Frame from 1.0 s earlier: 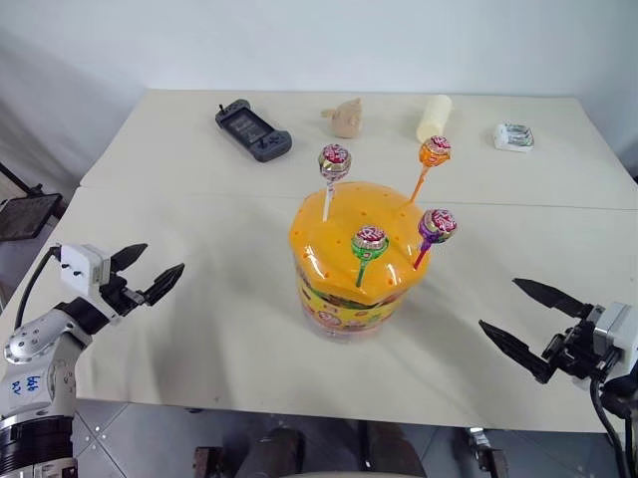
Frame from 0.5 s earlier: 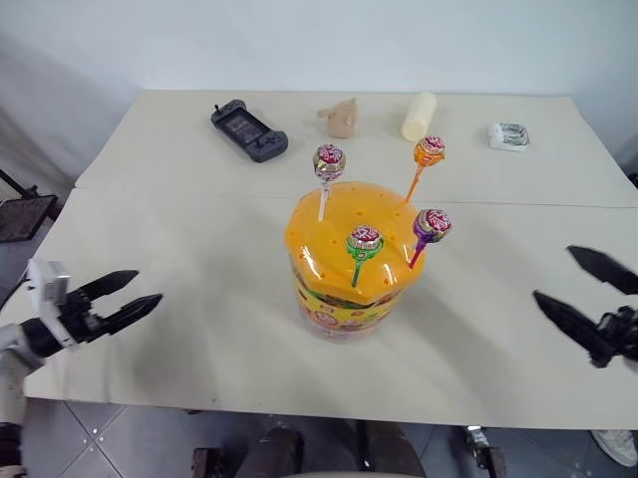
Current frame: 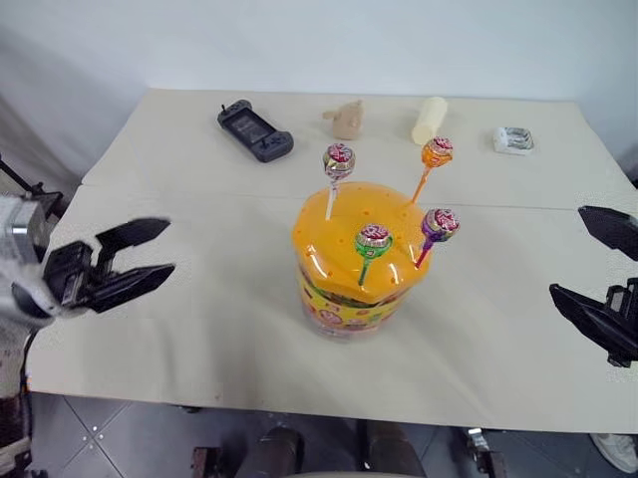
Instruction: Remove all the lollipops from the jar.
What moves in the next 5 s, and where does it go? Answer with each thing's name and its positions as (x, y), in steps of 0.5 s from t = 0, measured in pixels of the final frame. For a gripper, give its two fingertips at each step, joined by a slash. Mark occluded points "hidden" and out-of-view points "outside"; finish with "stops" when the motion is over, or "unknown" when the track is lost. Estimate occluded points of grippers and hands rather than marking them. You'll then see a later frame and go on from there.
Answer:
white lollipop: (330, 176) (330, 176) (245, 212) (140, 257) (123, 323) (123, 323) (123, 323) (123, 323) (120, 328) stops
purple lollipop: (432, 233) (432, 233) (432, 233) (432, 233) (432, 233) (432, 233) (432, 233) (537, 171) (555, 304) (555, 308) (554, 311)
left gripper: (169, 221)/(174, 266) (304, 167)/(296, 215) (245, 214)/(243, 235) (154, 260)/(154, 263) (139, 297)/(141, 304) (158, 228)/(164, 257) (206, 217)/(202, 266) (209, 226)/(198, 273) (240, 261)/(226, 311) (218, 233)/(212, 278) (200, 211)/(201, 251)
right gripper: (578, 209)/(550, 286) (588, 225)/(558, 298) (571, 230)/(541, 301) (544, 232)/(515, 303) (503, 249)/(490, 315) (457, 220)/(449, 275) (402, 232)/(398, 266) (518, 181)/(512, 186) (558, 306)/(556, 310) (491, 219)/(481, 239) (421, 156)/(402, 188)

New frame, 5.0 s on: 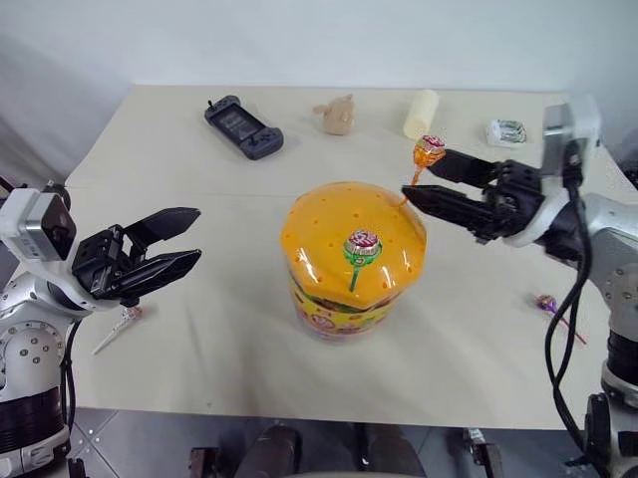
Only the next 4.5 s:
purple lollipop: (554, 311) (554, 311) (545, 304) (541, 304) stops
orange lollipop: (425, 161) (518, 209) (597, 278) (577, 303) (564, 318) stops
green lollipop: (358, 253) (358, 253) (341, 252) (341, 252) (345, 246) (362, 214) (380, 182) (446, 131) (511, 218) (577, 304)
left gripper: (200, 211)/(201, 251) (228, 240)/(224, 286) (255, 269)/(247, 320) (229, 244)/(225, 292) (195, 227)/(196, 268) (206, 230)/(205, 273) (216, 234)/(214, 279) (232, 242)/(228, 289) (240, 260)/(234, 308) (249, 278)/(240, 328)
right gripper: (421, 156)/(402, 188) (505, 208)/(495, 224) (579, 281)/(577, 284) (565, 250)/(554, 272) (516, 209)/(506, 250) (462, 200)/(454, 228) (407, 191)/(402, 205) (426, 157)/(421, 163) (511, 229)/(500, 238) (596, 301)/(579, 314)

